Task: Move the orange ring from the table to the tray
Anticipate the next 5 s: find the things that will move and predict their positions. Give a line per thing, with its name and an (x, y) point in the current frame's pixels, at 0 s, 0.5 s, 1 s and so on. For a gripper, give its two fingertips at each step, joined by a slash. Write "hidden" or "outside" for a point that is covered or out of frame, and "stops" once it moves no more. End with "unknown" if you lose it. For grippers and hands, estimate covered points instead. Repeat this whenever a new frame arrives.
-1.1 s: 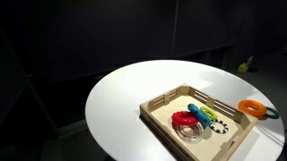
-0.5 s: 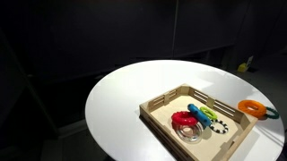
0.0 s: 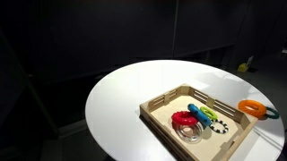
orange ring: (252, 108) (252, 108) (252, 108) (252, 108) (254, 108) (251, 103) (238, 95) (226, 93) (214, 95) (207, 97) (200, 99)
wooden tray: (198, 124) (198, 124) (198, 124) (198, 124) (198, 124) (198, 124) (198, 124) (198, 125) (197, 125) (197, 128) (192, 133)
red ring: (185, 119) (185, 119) (185, 119) (185, 119) (185, 119) (185, 119) (185, 119) (185, 120) (186, 122) (188, 126) (186, 133)
blue dotted ring: (199, 115) (199, 115) (199, 115) (199, 115) (199, 115) (199, 115) (199, 115) (199, 116) (199, 116) (200, 119) (197, 124)
lime green ring: (208, 113) (208, 113) (208, 113) (208, 113) (208, 113) (208, 113) (208, 113) (208, 113) (207, 114) (205, 115) (200, 119)
clear plastic ring: (189, 131) (189, 131) (189, 131) (189, 131) (189, 131) (189, 131) (189, 131) (190, 133) (191, 135) (194, 139) (194, 147)
gripper: (285, 49)/(281, 58) (283, 69)/(277, 78) (273, 85)/(266, 95) (265, 93)/(258, 103) (259, 102)/(256, 107) (253, 100)/(252, 101) (239, 91)/(238, 92) (226, 88)/(225, 89) (216, 94)/(215, 95) (209, 94)/(208, 95) (203, 96)/(202, 97)

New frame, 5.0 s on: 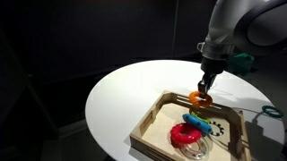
orange ring: (200, 99) (192, 102) (183, 98) (179, 99) (177, 113) (182, 112) (185, 110) (184, 111) stops
wooden tray: (192, 133) (186, 140) (186, 141) (186, 141) (186, 141) (186, 137) stops
red ring: (186, 133) (181, 142) (182, 143) (182, 143) (182, 143) (179, 137) (176, 134) stops
blue dotted ring: (197, 124) (192, 130) (192, 130) (192, 130) (192, 130) (191, 128) stops
lime green ring: (200, 119) (194, 123) (193, 123) (193, 123) (193, 123) (195, 121) stops
black and white striped ring: (215, 129) (209, 133) (208, 131) (208, 131) (208, 131) (209, 133) stops
clear plastic ring: (194, 147) (189, 156) (191, 156) (191, 156) (191, 156) (186, 151) (182, 148) stops
gripper: (203, 96)/(202, 97) (195, 99)/(194, 100) (187, 95)/(186, 96) (183, 95)/(182, 96) (186, 102)/(183, 106) (202, 101)/(194, 113) (207, 102)/(200, 115) (207, 102)/(200, 115) (205, 98)/(197, 110) (209, 86)/(199, 97) (229, 70)/(219, 79)

